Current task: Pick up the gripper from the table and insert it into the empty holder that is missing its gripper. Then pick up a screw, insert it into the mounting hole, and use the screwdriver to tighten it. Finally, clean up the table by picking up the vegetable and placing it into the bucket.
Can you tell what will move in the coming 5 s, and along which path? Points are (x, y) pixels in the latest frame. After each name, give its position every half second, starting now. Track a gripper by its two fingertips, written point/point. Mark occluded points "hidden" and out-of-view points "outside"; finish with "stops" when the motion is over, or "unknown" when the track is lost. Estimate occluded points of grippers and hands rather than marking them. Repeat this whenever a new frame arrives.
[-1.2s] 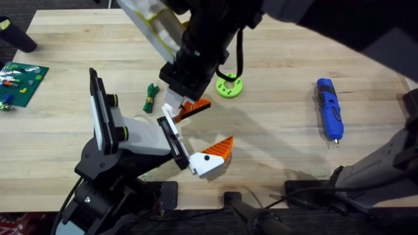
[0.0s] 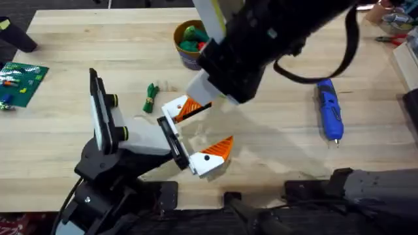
robot's right gripper: (193, 91)/(193, 91) (201, 108)/(201, 108) (172, 98)/(172, 98) (170, 101)/(170, 101) (179, 105)/(179, 105) (220, 99)/(220, 99) (219, 101)/(219, 101) (211, 99)/(211, 99) (207, 93)/(207, 93) (206, 85)/(206, 85) (200, 62)/(200, 62)

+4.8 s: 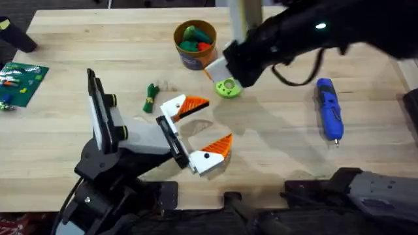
robot's right gripper: (209, 70)/(209, 70) (190, 87)/(190, 87) (179, 81)/(179, 81) (167, 96)/(167, 96) (168, 96)/(168, 96) stops

